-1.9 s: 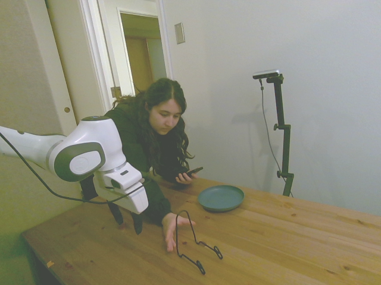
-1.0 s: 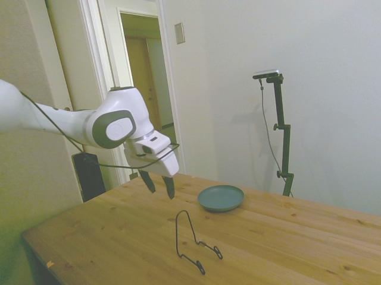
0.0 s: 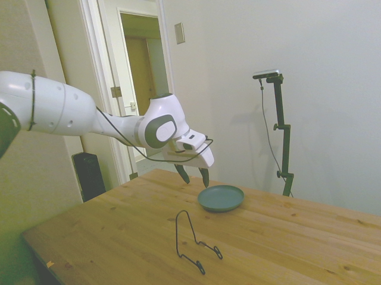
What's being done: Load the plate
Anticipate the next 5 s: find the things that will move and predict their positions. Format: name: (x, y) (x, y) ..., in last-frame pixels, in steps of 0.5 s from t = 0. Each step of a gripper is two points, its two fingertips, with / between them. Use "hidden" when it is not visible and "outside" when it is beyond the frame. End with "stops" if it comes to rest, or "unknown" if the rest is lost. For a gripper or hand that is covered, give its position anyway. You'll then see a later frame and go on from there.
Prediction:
teal plate: (221, 198) (221, 198) (221, 198) (221, 198) (221, 198) (222, 198) (225, 199) (229, 199) (231, 201) (230, 196) (225, 184)
gripper: (204, 184)/(187, 181) (215, 184)/(198, 182) (215, 190)/(199, 187) (214, 195)/(198, 193) (215, 198)/(200, 196) (219, 196)/(203, 196) (218, 196)/(204, 196) (214, 197)/(207, 197) (212, 197)/(211, 197) (214, 196)/(214, 196) (208, 175)/(208, 175)

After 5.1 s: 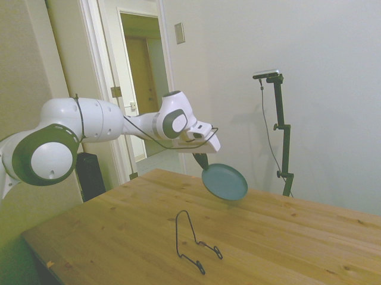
teal plate: (224, 182) (212, 163) (207, 161) (204, 161) (200, 163) (201, 176) (205, 188) (204, 199) (200, 207) (196, 213) (195, 215)
gripper: (206, 168)/(206, 168) (193, 140)/(193, 140) (194, 144)/(194, 144) (188, 137)/(188, 137) (185, 138)/(185, 138) (186, 147)/(186, 147) (192, 158)/(192, 158) (192, 164)/(192, 164) (183, 174)/(183, 173) (181, 180)/(181, 180) (181, 183)/(181, 183)

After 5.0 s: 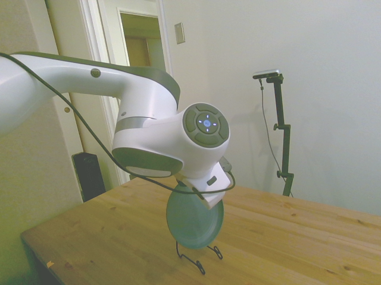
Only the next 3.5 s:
teal plate: (195, 215) (192, 220) (192, 228) (192, 231) stops
gripper: (181, 183)/(181, 183) (179, 187)/(179, 187) (179, 193)/(179, 193) (181, 196)/(181, 196) (181, 197)/(181, 197) (181, 198)/(181, 198) (179, 201)/(178, 201) (183, 194)/(177, 187)

